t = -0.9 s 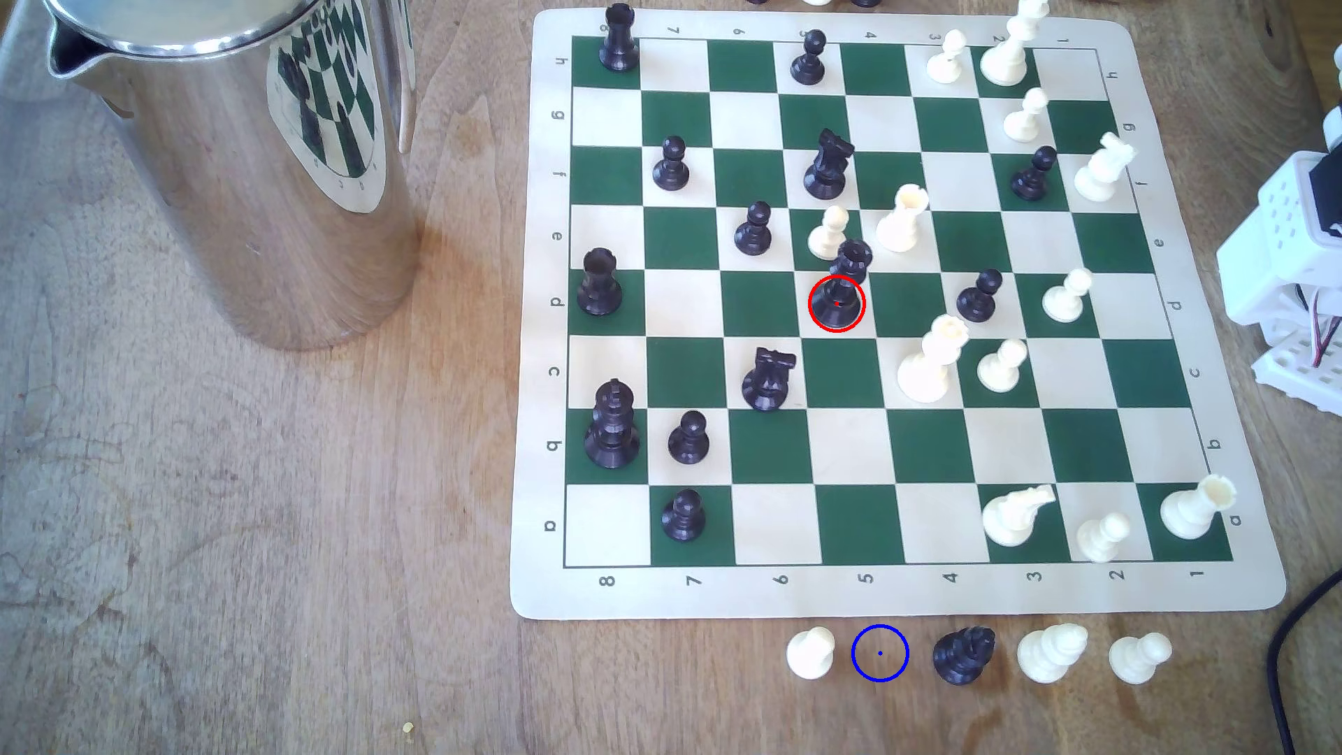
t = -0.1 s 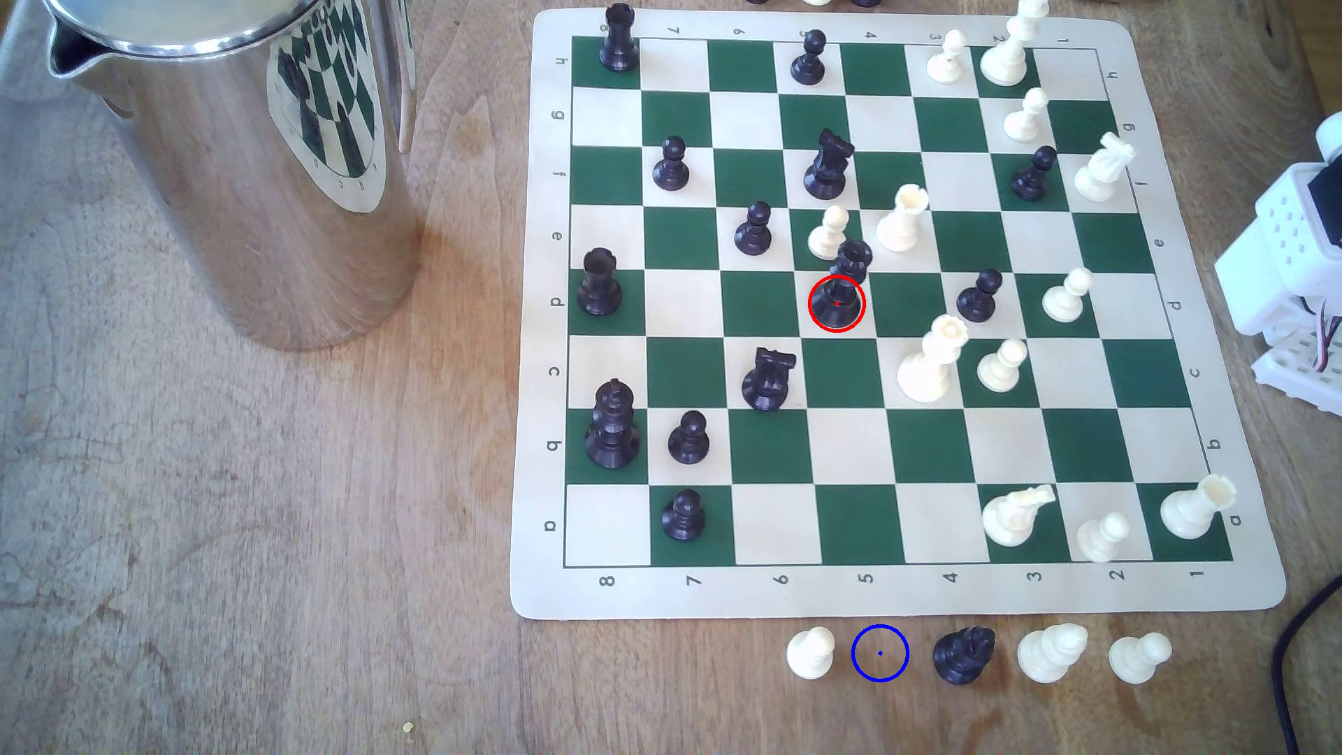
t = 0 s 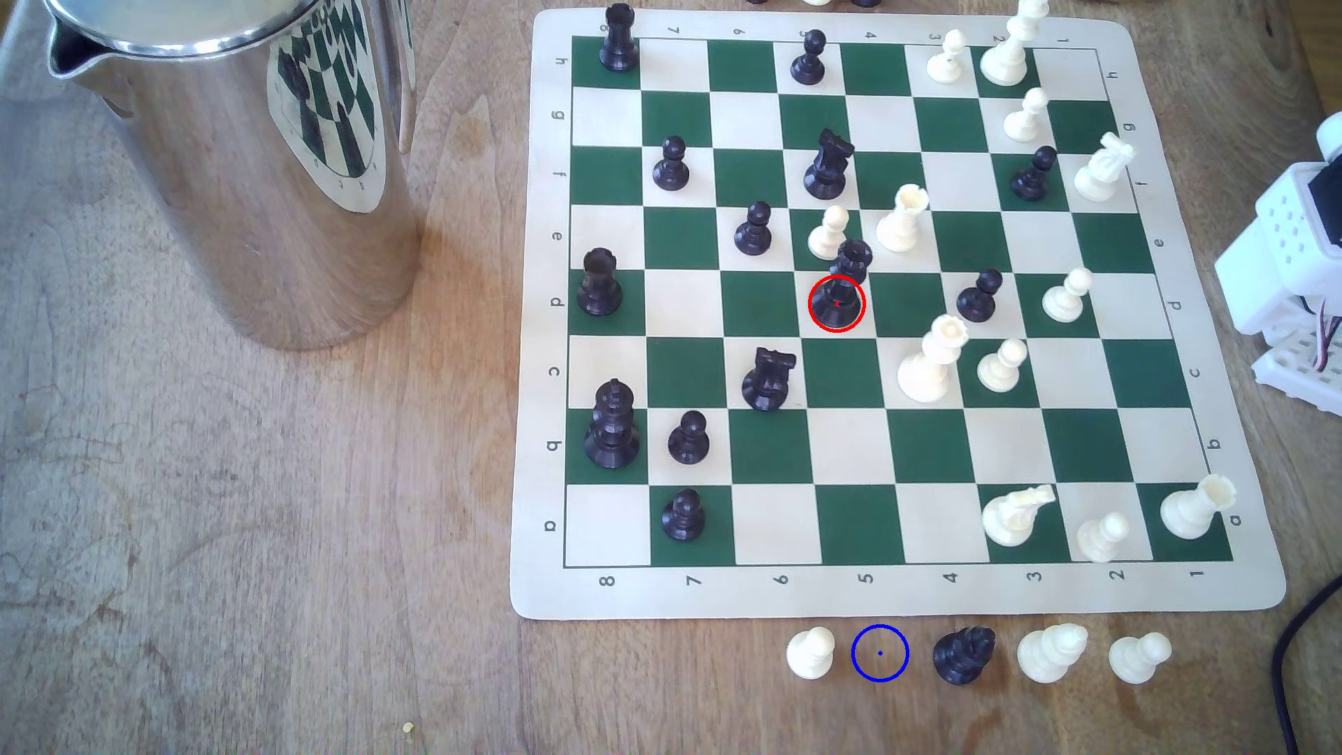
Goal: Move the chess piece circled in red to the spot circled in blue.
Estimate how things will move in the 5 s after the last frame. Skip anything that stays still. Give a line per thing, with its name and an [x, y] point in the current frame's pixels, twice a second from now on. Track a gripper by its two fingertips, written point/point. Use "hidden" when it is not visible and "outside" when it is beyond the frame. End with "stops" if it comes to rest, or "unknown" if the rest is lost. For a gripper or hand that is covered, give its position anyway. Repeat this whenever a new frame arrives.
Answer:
black chess queen: [843, 285] [843, 285] [843, 285] [843, 285] [843, 285] [843, 285] [843, 285] [843, 285] [841, 281] [837, 271] [890, 302]
gripper: outside outside [1039, 77]/[1043, 101] [960, 187]/[961, 219] [906, 233]/[903, 260] [880, 248]/[875, 284] [864, 248]/[859, 283] [846, 248]/[841, 278] [845, 257]/[843, 270] [836, 249]/[834, 262] [903, 251]/[904, 267]

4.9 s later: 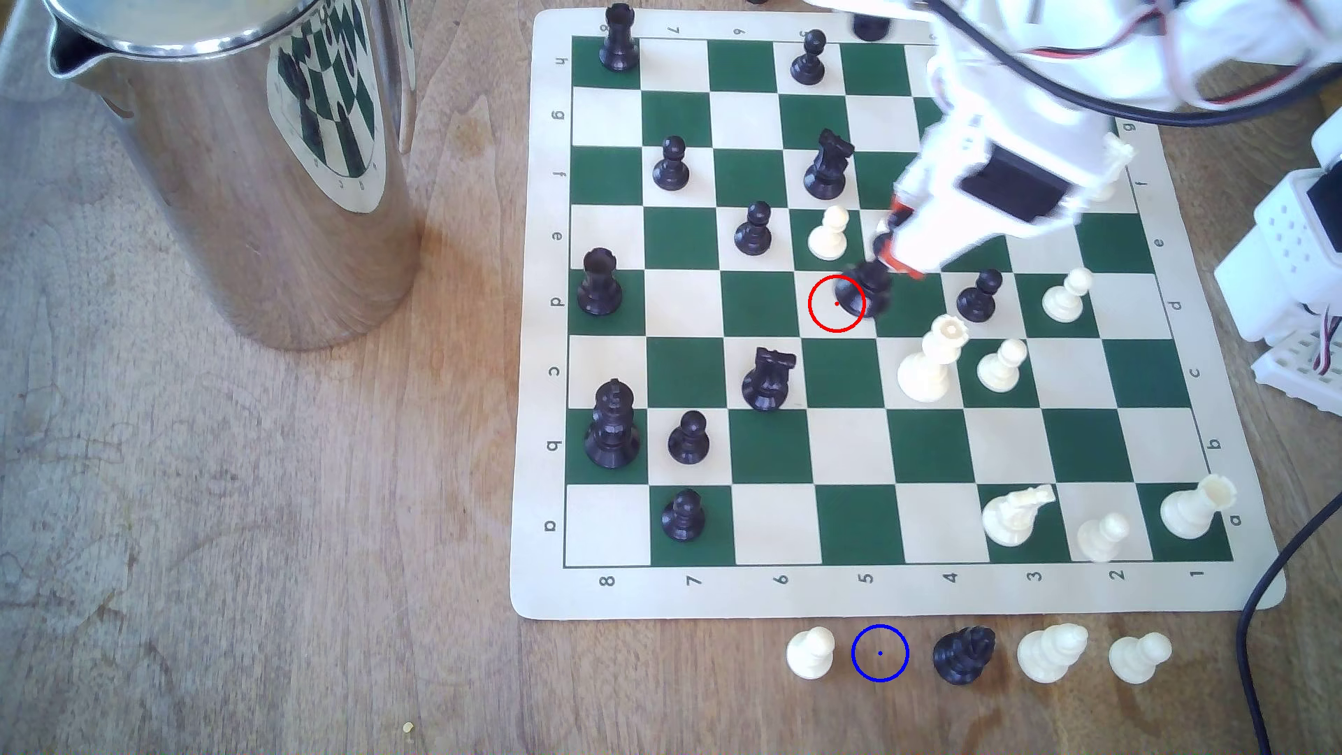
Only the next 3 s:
black chess queen: [872, 271] [962, 428] [936, 505] [910, 582] [901, 629] [899, 644] [895, 642]
gripper: [884, 235]/[884, 250] [972, 388]/[980, 406] [963, 529]/[973, 547] [920, 575]/[930, 593] [908, 618]/[918, 635] [905, 628]/[914, 646] [888, 619]/[900, 643]

